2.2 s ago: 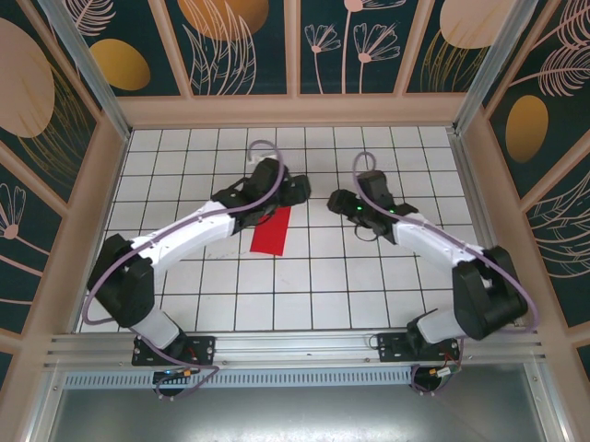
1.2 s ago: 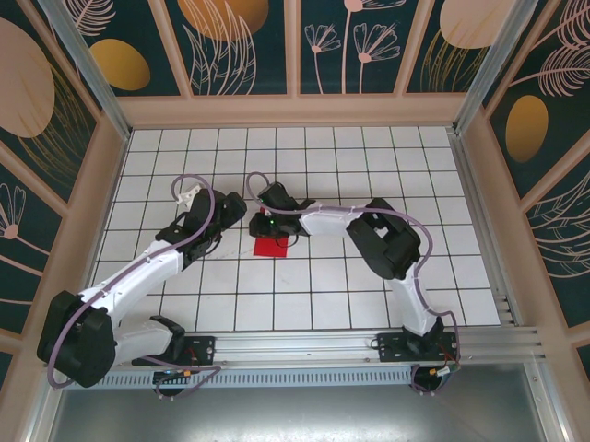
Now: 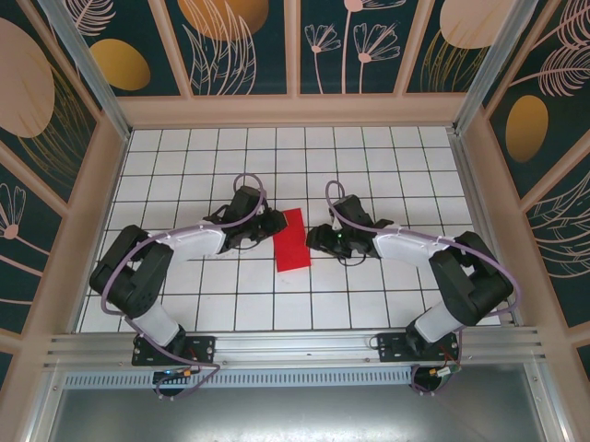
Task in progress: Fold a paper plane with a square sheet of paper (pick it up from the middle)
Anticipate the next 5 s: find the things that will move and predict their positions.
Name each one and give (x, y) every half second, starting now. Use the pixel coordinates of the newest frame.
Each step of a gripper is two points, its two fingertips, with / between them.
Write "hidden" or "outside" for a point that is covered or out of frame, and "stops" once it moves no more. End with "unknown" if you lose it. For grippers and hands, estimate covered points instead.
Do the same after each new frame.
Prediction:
robot's left gripper: (279, 225)/(284, 222) (280, 231)/(284, 229) (280, 231)/(284, 229) (280, 233)/(283, 231) (279, 235)/(281, 234) (279, 218)/(281, 216) (277, 229)/(277, 228) stops
robot's right gripper: (309, 243)/(322, 248) (306, 249)/(317, 254) (301, 258)/(309, 262) (304, 259)/(306, 260) (296, 252)/(296, 252) (290, 249)/(290, 249) (287, 247)/(287, 247) stops

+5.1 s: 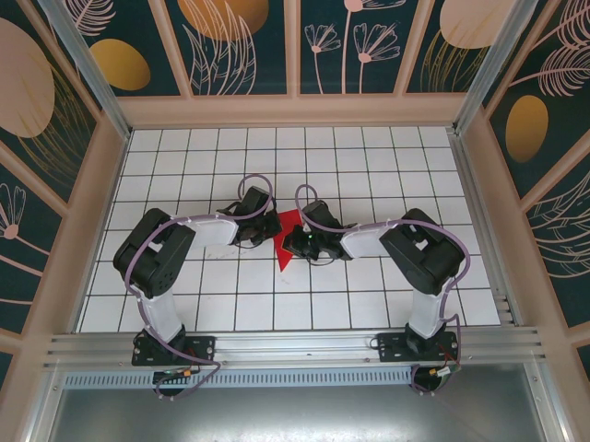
robot's left gripper: (277, 229)/(278, 229) (277, 229)/(278, 228) (262, 219)/(266, 216) (254, 222)/(259, 219) (266, 228)/(266, 227) (276, 241)/(277, 240) stops
robot's right gripper: (284, 247)/(284, 247) (283, 246)/(284, 247) (278, 244)/(284, 247) (277, 243)/(284, 247) (284, 247)/(284, 247) (284, 247)/(284, 247) (284, 248)/(284, 248) (284, 247)/(284, 248) (288, 242)/(289, 242) (294, 246)/(294, 246) (295, 239)/(295, 239)

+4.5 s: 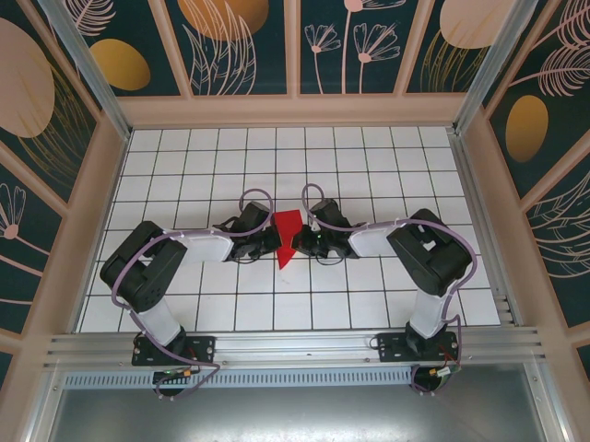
robot's left gripper: (276, 243)/(277, 243) (276, 243)/(277, 243) (276, 243)/(277, 243) (276, 243)/(277, 243) (276, 243)/(277, 243) (276, 243)/(277, 243) (275, 240)/(276, 240) (270, 230)/(277, 229) (280, 243)/(280, 243) (282, 252)/(283, 252) (279, 255)/(280, 255)
robot's right gripper: (293, 245)/(293, 245) (295, 240)/(296, 240) (301, 237)/(301, 237) (304, 229)/(304, 229) (294, 242)/(294, 242) (310, 237)/(311, 237) (294, 239)/(295, 239) stops

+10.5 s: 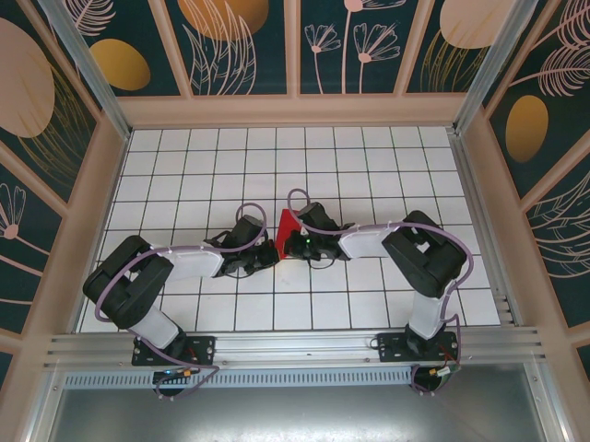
robot's left gripper: (276, 259)/(277, 259) (277, 258)/(278, 258) (276, 255)/(277, 255) (284, 242)/(284, 242) (285, 245)/(285, 245) (278, 251)/(278, 250) (266, 257)/(267, 256) (271, 232)/(276, 228) (289, 229)/(290, 229) (285, 235)/(285, 235) (285, 235)/(285, 235)
robot's right gripper: (287, 250)/(288, 250) (322, 231)/(322, 231) (297, 242)/(297, 242) (297, 243)/(297, 244) (297, 243)/(297, 243) (298, 243)/(298, 243) (298, 243)/(298, 243) (305, 226)/(313, 230) (313, 223)/(327, 233) (308, 229)/(319, 238) (304, 227)/(314, 235)

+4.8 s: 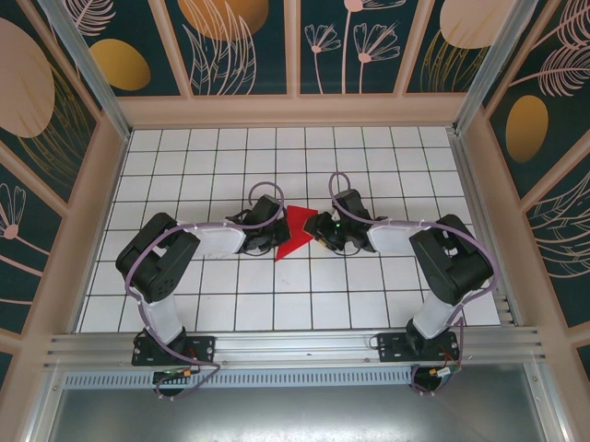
red paper sheet: (297, 229) (297, 229) (297, 229) (296, 229) (305, 221) (313, 223) (317, 225) stops
robot's left gripper: (285, 235)/(285, 235) (285, 235)/(285, 235) (285, 235)/(285, 235) (284, 235)/(285, 235) (272, 220)/(284, 217) (276, 215)/(298, 217) (291, 231)/(309, 243) (302, 229)/(314, 241) (307, 231)/(313, 237) (310, 233)/(312, 234) (312, 234)/(313, 234)
robot's right gripper: (306, 229)/(316, 237) (304, 227)/(315, 235) (302, 230)/(312, 237) (298, 232)/(302, 235) (308, 224)/(308, 224) (318, 221)/(318, 221) (322, 226)/(322, 227) (319, 226)/(319, 226) (318, 229)/(318, 230) (316, 211)/(328, 226) (330, 214)/(341, 227)

